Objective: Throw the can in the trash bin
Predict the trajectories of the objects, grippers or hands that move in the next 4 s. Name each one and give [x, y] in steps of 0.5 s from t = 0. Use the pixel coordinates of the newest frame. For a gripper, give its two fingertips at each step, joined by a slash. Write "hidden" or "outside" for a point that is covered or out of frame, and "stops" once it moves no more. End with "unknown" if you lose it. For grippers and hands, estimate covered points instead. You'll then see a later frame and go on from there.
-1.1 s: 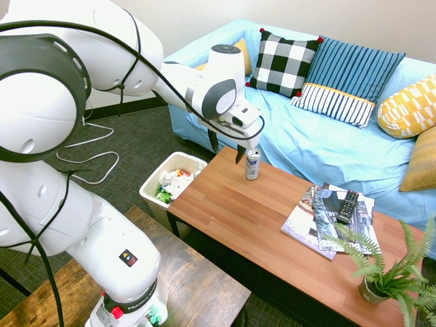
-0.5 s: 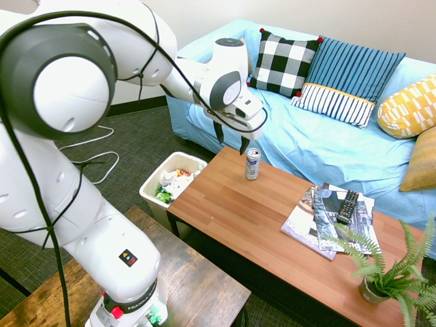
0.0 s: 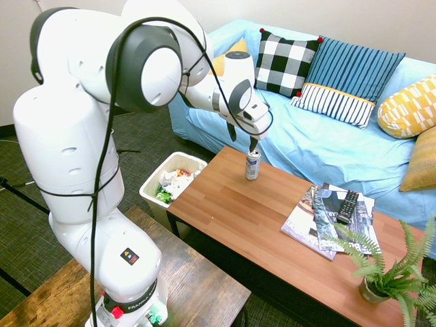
silver and blue drink can: [253, 165] [253, 165] [253, 165] [253, 165] [253, 165] [253, 165] [245, 151] [211, 141] [183, 151]
gripper: [251, 150]/[236, 139] [255, 154]/[242, 144] [258, 158]/[246, 148] [258, 163]/[247, 153] [259, 166]/[249, 155] [257, 164]/[248, 155] [251, 148]/[245, 143] [210, 138]/[203, 136] [184, 148]/[178, 146]

